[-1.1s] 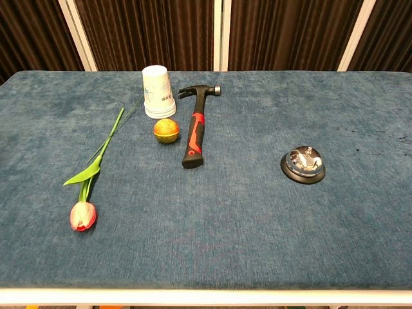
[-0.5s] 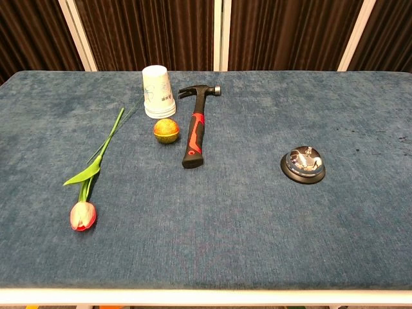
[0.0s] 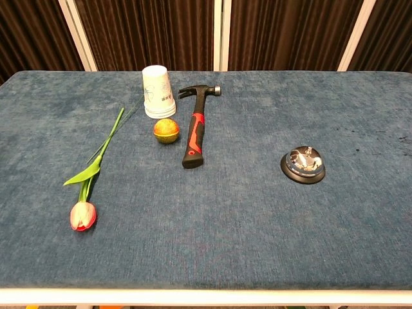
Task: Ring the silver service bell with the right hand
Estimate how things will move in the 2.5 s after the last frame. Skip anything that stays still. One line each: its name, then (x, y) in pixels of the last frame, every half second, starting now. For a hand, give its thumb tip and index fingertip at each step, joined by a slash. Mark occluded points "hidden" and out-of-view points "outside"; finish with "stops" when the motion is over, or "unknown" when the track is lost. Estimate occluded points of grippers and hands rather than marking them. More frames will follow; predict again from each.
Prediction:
right robot hand: outside (380, 138)/(342, 107) (353, 164)/(316, 136) (349, 172)/(313, 145) (347, 170)/(311, 142) (345, 174)/(309, 145)

